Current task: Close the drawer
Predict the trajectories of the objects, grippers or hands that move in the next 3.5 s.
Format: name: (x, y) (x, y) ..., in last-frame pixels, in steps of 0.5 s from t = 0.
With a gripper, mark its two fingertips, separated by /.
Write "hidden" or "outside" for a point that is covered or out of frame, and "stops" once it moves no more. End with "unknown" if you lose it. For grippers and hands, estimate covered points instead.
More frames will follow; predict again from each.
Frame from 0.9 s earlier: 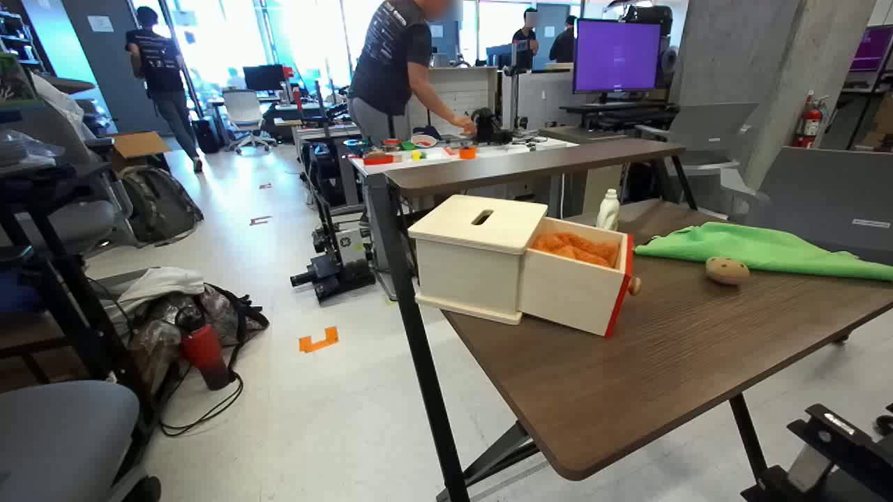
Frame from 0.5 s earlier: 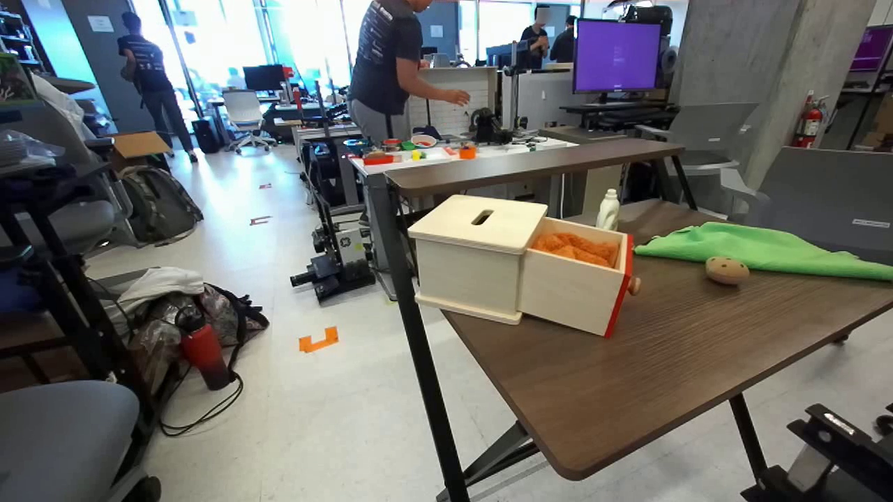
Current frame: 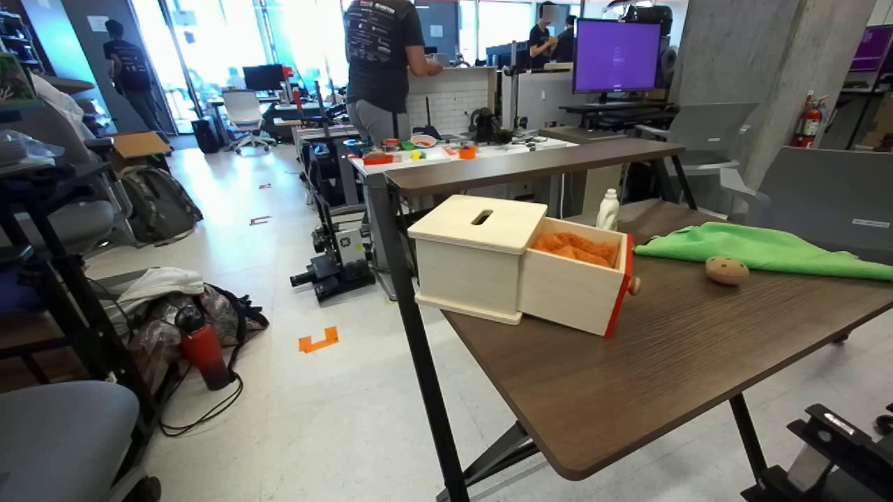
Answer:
wooden drawer with red front: (573, 275) (573, 275) (573, 275) (570, 275) (552, 271) (517, 264) (492, 260) (486, 258)
gripper: outside (785, 213)/(801, 242) (728, 279)/(746, 319) (666, 289)/(669, 326) (622, 291)/(613, 324) (586, 272)/(570, 300) (562, 271)/(542, 297) (552, 274)/(531, 300)

